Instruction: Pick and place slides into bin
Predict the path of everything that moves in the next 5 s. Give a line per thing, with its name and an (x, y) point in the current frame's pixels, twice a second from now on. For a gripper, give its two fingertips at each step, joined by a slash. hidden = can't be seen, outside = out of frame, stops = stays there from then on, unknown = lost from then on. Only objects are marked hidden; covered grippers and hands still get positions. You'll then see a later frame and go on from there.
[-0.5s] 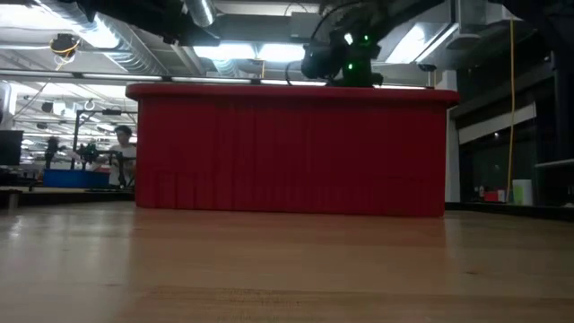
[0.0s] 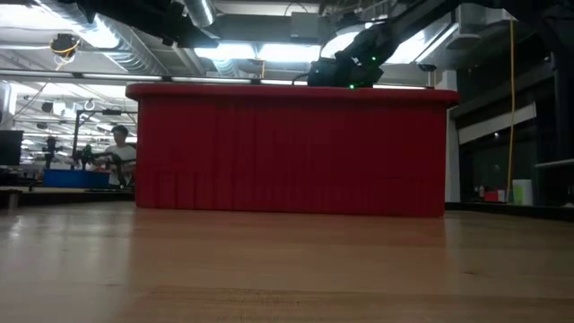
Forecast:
robot's left gripper: (217, 47)/(217, 47) (217, 47)/(217, 47) (217, 47)/(217, 47) (217, 47)/(217, 47) (217, 47)/(217, 47) (218, 46)/(218, 46) (218, 44)/(218, 44) (200, 16)/(200, 16) outside (134, 3)/(134, 3) (137, 21)/(137, 21)
robot's right gripper: (361, 139)/(361, 138) (362, 153)/(362, 153) (362, 155)/(362, 155) (360, 159)/(360, 158) (360, 161)/(361, 159) (360, 165)/(362, 158) (349, 151)/(352, 142) (341, 96)/(341, 96) (291, 35)/(292, 35) (236, 13)/(236, 13) outside

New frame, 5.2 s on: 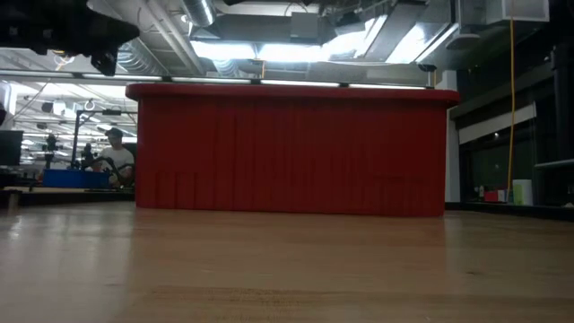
robot's left gripper: (138, 35)/(138, 35) (143, 52)/(143, 52) (150, 78)/(150, 78) (157, 92)/(157, 92) (157, 97)/(157, 97) stops
robot's right gripper: outside outside outside outside outside outside outside outside outside/(484, 2) (485, 23)/(482, 25) (485, 22)/(482, 24)

